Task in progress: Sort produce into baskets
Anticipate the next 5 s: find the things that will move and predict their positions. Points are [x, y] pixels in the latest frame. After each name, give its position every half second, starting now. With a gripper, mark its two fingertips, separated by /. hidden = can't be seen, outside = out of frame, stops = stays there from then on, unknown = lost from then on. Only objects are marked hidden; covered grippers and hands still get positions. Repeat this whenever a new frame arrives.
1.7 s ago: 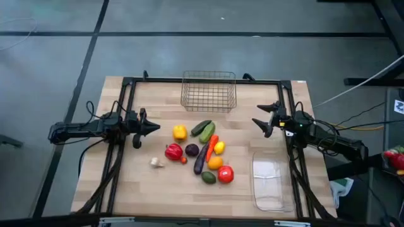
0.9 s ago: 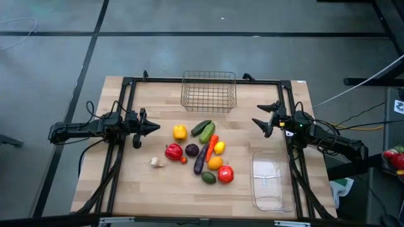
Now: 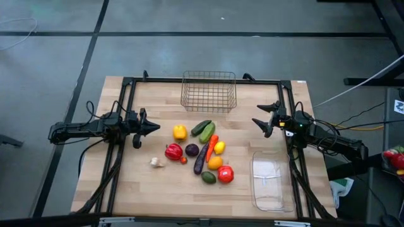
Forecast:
robot's left gripper: [160, 127]/[160, 127] [160, 127]/[160, 127] [160, 127]/[160, 127] [160, 127]/[160, 127] [160, 125]/[160, 125] [158, 116]/[157, 119] [160, 111]/[159, 118] [176, 110]/[178, 117] [187, 114]/[190, 115] [183, 127]/[190, 126] [184, 125]/[192, 124]

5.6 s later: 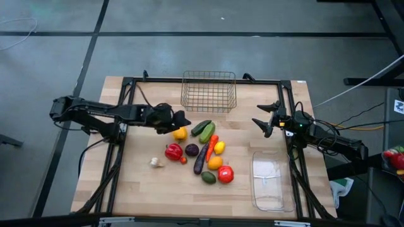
yellow bell pepper: [180, 133] [180, 133] [180, 133] [180, 133] [180, 133] [180, 133] [181, 133] [185, 127] [197, 106] [206, 85] [208, 78]
robot's left gripper: [180, 128]/[191, 124] [175, 131]/[190, 128] [173, 135]/[188, 132] [174, 135]/[189, 133] [174, 134]/[188, 134] [178, 133]/[191, 136] [178, 133]/[189, 136] [179, 129]/[190, 132] [194, 104]/[203, 104] [205, 79]/[213, 79] [205, 77]/[214, 78]

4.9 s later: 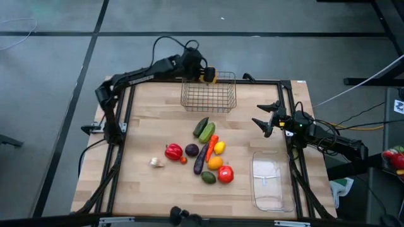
yellow bell pepper: [208, 77] [209, 84] [209, 89] stops
robot's left gripper: [204, 76]/[213, 77] [206, 84]/[215, 85] [205, 90]/[215, 91] [204, 88]/[213, 89] [203, 86]/[214, 90] [213, 78]/[222, 85] [213, 84]/[219, 95] [193, 109]/[197, 123] [179, 130]/[176, 146] [177, 139]/[171, 154] [177, 142]/[171, 156]

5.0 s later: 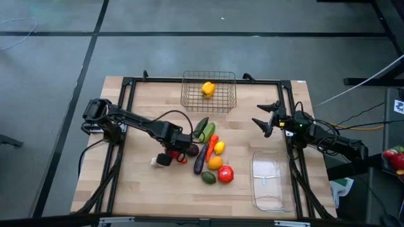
red bell pepper: [174, 152] [172, 152] [172, 151] [181, 144] [195, 120] [206, 83] [202, 81] [199, 84] [196, 87] [194, 90] [193, 92]
robot's left gripper: [177, 142]/[171, 156] [177, 143]/[172, 157] [176, 142]/[173, 155] [183, 136]/[183, 149] [195, 112]/[196, 126] [202, 77]/[208, 89] [198, 78]/[205, 88] [191, 82]/[199, 91] [194, 81]/[201, 90] [195, 80]/[202, 91] [201, 73]/[208, 85]

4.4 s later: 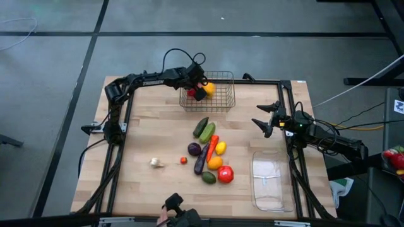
dark green cucumber: [201, 127] [201, 127] [201, 127] [201, 127] [201, 127] [201, 127] [201, 127] [201, 127] [202, 126] [204, 122] [205, 101]
robot's left gripper: [194, 80]/[202, 91] [199, 74]/[206, 86] [206, 81]/[213, 93] [203, 109]/[208, 122] [197, 121]/[204, 134] [190, 125]/[198, 136] [192, 125]/[200, 135] [193, 128]/[199, 136] [195, 129]/[198, 133] [197, 126]/[200, 130] [198, 108]/[201, 112]
robot's right gripper: [252, 119]/[257, 106] [252, 119]/[256, 107] [252, 119]/[256, 107] [252, 119]/[256, 107] [252, 119]/[256, 107] [254, 117]/[258, 105] [263, 116]/[263, 103] [265, 113]/[264, 100] [249, 114]/[251, 102] [242, 117]/[244, 106] [238, 117]/[240, 105]

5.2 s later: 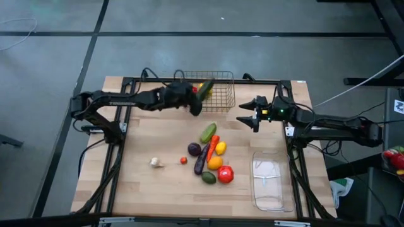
dark green cucumber: [205, 90] [208, 79] [205, 77] [203, 77] [202, 81] [201, 83] [199, 85] [196, 88] stops
robot's left gripper: [200, 94]/[204, 98] [204, 83]/[207, 87] [200, 81]/[202, 86] [198, 79]/[201, 83] [196, 83]/[198, 87] [195, 82]/[198, 89] [195, 82]/[199, 89] [195, 79]/[199, 86] [195, 75]/[200, 82] [198, 79]/[203, 87] [198, 79]/[203, 87]
robot's right gripper: [236, 117]/[239, 106] [233, 119]/[236, 108] [233, 119]/[236, 109] [233, 119]/[236, 109] [233, 119]/[236, 109] [233, 119]/[236, 109] [233, 125]/[231, 111] [226, 139]/[223, 122] [223, 155]/[217, 140] [224, 154]/[218, 141] [223, 153]/[219, 145]

